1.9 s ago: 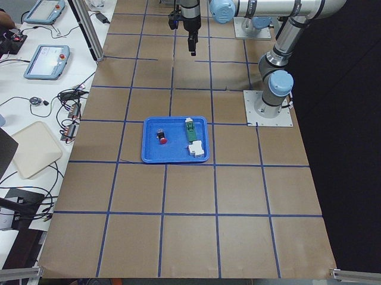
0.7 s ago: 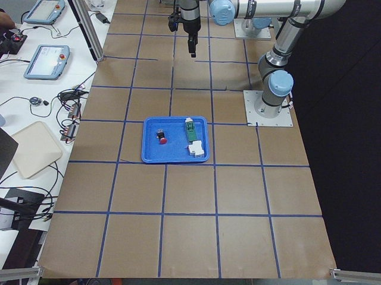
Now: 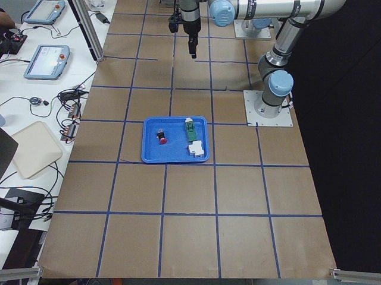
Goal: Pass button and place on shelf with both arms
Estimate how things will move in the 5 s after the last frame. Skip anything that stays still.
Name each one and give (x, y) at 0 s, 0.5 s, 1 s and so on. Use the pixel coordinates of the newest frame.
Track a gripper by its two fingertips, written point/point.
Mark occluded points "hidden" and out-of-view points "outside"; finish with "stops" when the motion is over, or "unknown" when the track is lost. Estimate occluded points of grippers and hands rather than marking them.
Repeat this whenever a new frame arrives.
black two-finger gripper: (194, 58)/(192, 54) (193, 62)/(191, 58) (190, 72)/(191, 67) (186, 92)/(190, 87) (182, 121)/(189, 116) (169, 134)/(182, 131) (150, 135)/(170, 136) (151, 137)/(170, 137) (153, 138)/(170, 137) (155, 138)/(168, 137) (157, 137)/(166, 136)

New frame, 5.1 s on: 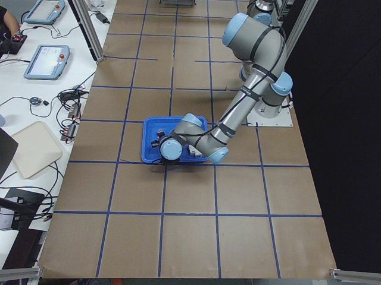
black two-finger gripper: (158, 137)/(166, 136) (156, 132)/(164, 131) (156, 105)/(163, 104) (156, 65)/(162, 65) (159, 42)/(164, 41) (163, 25)/(168, 24) (167, 8)/(171, 8) outside outside outside outside

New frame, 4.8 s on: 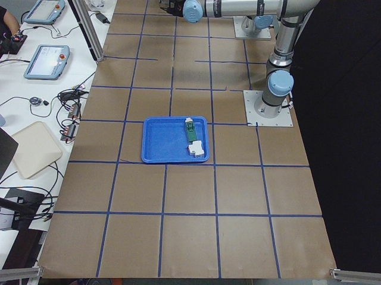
black two-finger gripper: outside outside outside outside outside (166, 3)/(181, 4) (174, 31)/(183, 29) (181, 59)/(186, 53) (185, 60)/(187, 54) (187, 56)/(188, 51) (190, 53)/(189, 48)

